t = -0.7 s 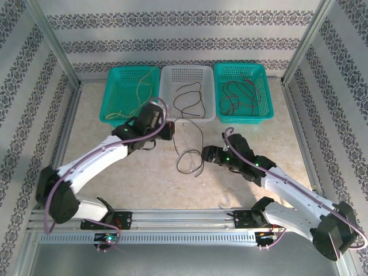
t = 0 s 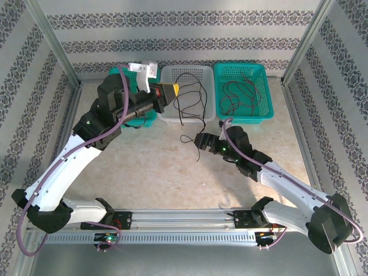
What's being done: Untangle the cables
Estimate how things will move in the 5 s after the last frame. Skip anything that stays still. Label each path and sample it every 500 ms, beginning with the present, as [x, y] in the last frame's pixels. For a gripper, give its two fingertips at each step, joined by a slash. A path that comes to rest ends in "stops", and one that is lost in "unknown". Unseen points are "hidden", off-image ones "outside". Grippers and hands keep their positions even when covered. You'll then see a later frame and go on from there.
black cable: [191, 101] [194, 89] [197, 78] [198, 69] [199, 55] [194, 72] [190, 81] [187, 90] [184, 96] stops
black cable: [195, 136] [196, 127] [197, 117] [200, 119] [209, 130] [225, 134] [211, 120] [196, 105] [184, 94] stops
robot's left gripper: [177, 87]/[177, 87] [178, 68]/[178, 68] [181, 53]/[181, 53] [181, 49]/[181, 49] [170, 19]/[170, 19] [187, 68]/[188, 68] [174, 85]/[188, 85] [142, 122]/[157, 124] [128, 132]/[146, 131] [106, 135]/[129, 131] [96, 142]/[116, 137]
robot's right gripper: [196, 137]/[210, 141] [187, 130]/[200, 131] [184, 128]/[197, 128] [194, 123]/[194, 123] [205, 149]/[205, 149] [229, 142]/[229, 142] [223, 122]/[224, 122] [199, 77]/[199, 77] [180, 79]/[192, 81] [207, 101]/[230, 101] [248, 143]/[271, 148]

